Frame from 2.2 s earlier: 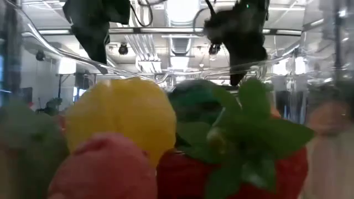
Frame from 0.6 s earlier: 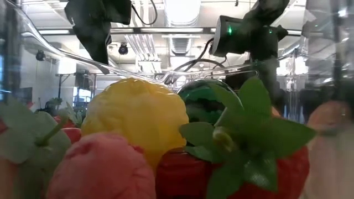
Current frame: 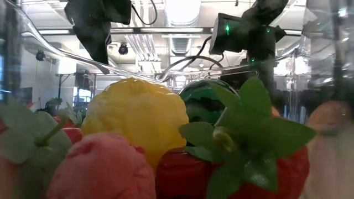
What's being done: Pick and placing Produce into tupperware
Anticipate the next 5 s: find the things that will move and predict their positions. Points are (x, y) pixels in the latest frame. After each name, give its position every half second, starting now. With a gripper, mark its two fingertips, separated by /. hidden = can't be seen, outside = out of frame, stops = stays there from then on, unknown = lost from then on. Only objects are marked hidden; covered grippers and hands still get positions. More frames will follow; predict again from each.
robot's left gripper: (105, 73)/(105, 73) (106, 73)/(106, 73) (108, 72)/(108, 72) (110, 73)/(110, 73) (116, 91)/(122, 91) (122, 118)/(133, 116) (119, 135)/(130, 135) (124, 135)/(126, 135) (140, 114)/(141, 113) (170, 14)/(170, 11) (173, 16)/outside
robot's right gripper: (255, 134)/(262, 135) (222, 68)/(228, 77) (230, 16)/(232, 42) (212, 6)/(214, 43) (232, 38)/(240, 58) (241, 46)/(248, 63) (244, 50)/(251, 65) (244, 50)/(251, 65) (244, 51)/(252, 65) (250, 52)/(261, 59) (254, 30)/(264, 41)

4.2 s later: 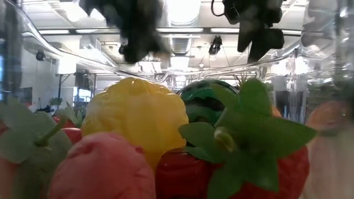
robot's left gripper: (170, 56)/(170, 55) (160, 13)/(160, 8) (168, 35)/(178, 1) (134, 57)/(146, 40) (131, 78)/(139, 73) (130, 79)/(136, 76) stops
robot's right gripper: (243, 54)/(252, 66) (252, 40)/(262, 49) (258, 26)/(267, 39) (255, 28)/(265, 40) (245, 50)/(260, 56) (230, 89)/(245, 91) (229, 102)/(244, 105) (233, 102)/(246, 105) (232, 114)/(246, 116) (232, 114)/(247, 116) (228, 115)/(245, 117)

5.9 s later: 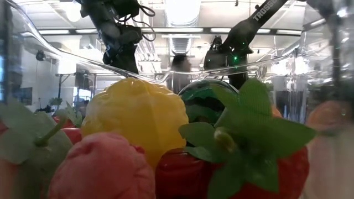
red toy apple: hidden hidden hidden hidden (211, 54) (218, 25) (223, 45) (224, 90) (228, 99) stops
robot's left gripper: (132, 79)/(137, 76) (132, 79)/(137, 76) (132, 79)/(137, 76) (132, 79)/(137, 76) (131, 79)/(135, 77) (130, 81)/(135, 79) (131, 81)/(136, 78) (130, 83)/(135, 81) (136, 101)/(141, 101) (150, 107)/(155, 106) (149, 111)/(153, 112)
robot's right gripper: (232, 116)/(249, 118) (234, 120)/(252, 122) (235, 120)/(251, 122) (224, 114)/(239, 115) (208, 88)/(226, 91) (214, 8)/(230, 29) outside/(239, 19) outside/(233, 23) outside/(228, 5) outside/(233, 12) (216, 4)/(235, 18)

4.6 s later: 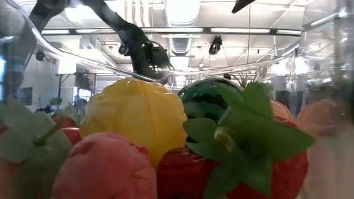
light green toy fruit: hidden hidden hidden hidden hidden hidden hidden hidden hidden (166, 38) (170, 13)
striped toy watermelon: (212, 111) (215, 111) (222, 112) stops
clear plastic container: (177, 119) (181, 119) (189, 119) stops
robot's left gripper: (149, 111)/(154, 111) (149, 111)/(154, 112) (151, 118)/(156, 119) (150, 118)/(154, 119) (143, 118)/(151, 121) (143, 116)/(153, 119) (140, 121)/(150, 124) (146, 120)/(154, 122) (147, 120)/(154, 120) (165, 65)/(167, 53) (170, 30)/(171, 3)
robot's right gripper: outside/(233, 14) (216, 6)/(235, 20) (215, 9)/(234, 22) (221, 15)/(238, 25) (223, 16)/(240, 26) (224, 16)/(240, 26) (224, 17)/(241, 26) (225, 17)/(241, 26) (225, 17)/(241, 26) (223, 18)/(240, 26) (226, 11)/(243, 21)

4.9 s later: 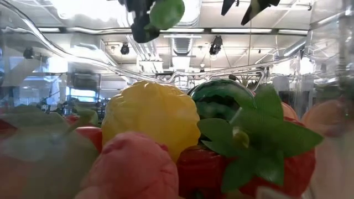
light green toy fruit: (166, 13) (182, 16) (187, 52) (178, 105) stops
striped toy watermelon: (222, 112) (222, 112) (227, 113) (238, 114) (242, 115) stops
robot's left gripper: (166, 28)/(165, 3) (174, 32)/outside (177, 63)/(199, 19) (182, 60)/(205, 9) (161, 57)/(173, 36) (135, 92)/(146, 89) (136, 102)/(145, 98) (139, 82)/(148, 72) (139, 75)/(145, 66) (133, 82)/(143, 73) (132, 84)/(142, 78)
robot's right gripper: (223, 17)/(242, 25) outside outside outside outside outside outside/(253, 7) (234, 59)/(248, 61) (245, 102)/(238, 102) (229, 107)/(229, 108) (242, 114)/(235, 115)

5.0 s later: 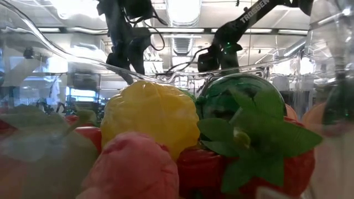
robot's left gripper: (132, 84)/(142, 78) (133, 84)/(140, 79) (125, 92)/(132, 89) (122, 95)/(129, 93) (119, 97)/(126, 96) (119, 97)/(125, 96) (119, 97)/(125, 96) (122, 97)/(127, 96) (131, 95)/(134, 93) (128, 97)/(131, 95) (135, 110)/(124, 112)
robot's right gripper: (242, 114)/(235, 115) (239, 117)/(230, 117) (240, 126)/(232, 125) (239, 129)/(233, 127) (235, 129)/(231, 128) (234, 128)/(233, 128) (223, 110)/(224, 111) (221, 33)/(221, 39) outside outside/(213, 1) (207, 26)/(210, 41)

